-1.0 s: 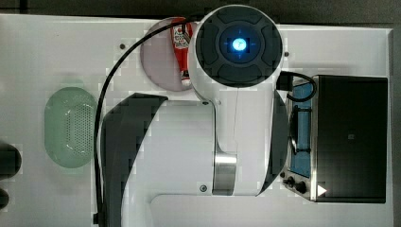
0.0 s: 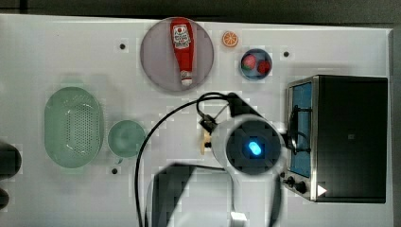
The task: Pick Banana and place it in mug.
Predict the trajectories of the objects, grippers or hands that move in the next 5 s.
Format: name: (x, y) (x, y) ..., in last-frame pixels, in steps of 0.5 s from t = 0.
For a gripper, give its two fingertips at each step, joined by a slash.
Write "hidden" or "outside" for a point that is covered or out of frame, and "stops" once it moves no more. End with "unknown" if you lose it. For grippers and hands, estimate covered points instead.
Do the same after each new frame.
peeled yellow toy banana: (209, 140) hidden hidden hidden hidden hidden hidden (178, 144) (140, 142) (142, 143) (165, 114)
gripper: (230, 151)/(204, 131) (216, 151)/(190, 144) (217, 140)/(193, 136) (205, 145)/(193, 143) (208, 136)/(198, 134) (223, 135)/(211, 133) (214, 137)/(198, 135) (158, 154)/(143, 151) (115, 151)/(102, 146) (122, 149)/(112, 143) (136, 150)/(116, 137)

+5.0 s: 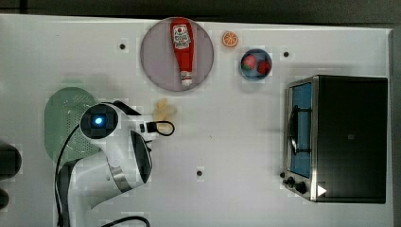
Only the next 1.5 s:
peeled yellow toy banana: (164, 114) (178, 110) (179, 109) hidden
gripper: (137, 150)/(118, 138) (128, 144)/(104, 127) (148, 142)/(122, 120) (199, 145)/(173, 110)

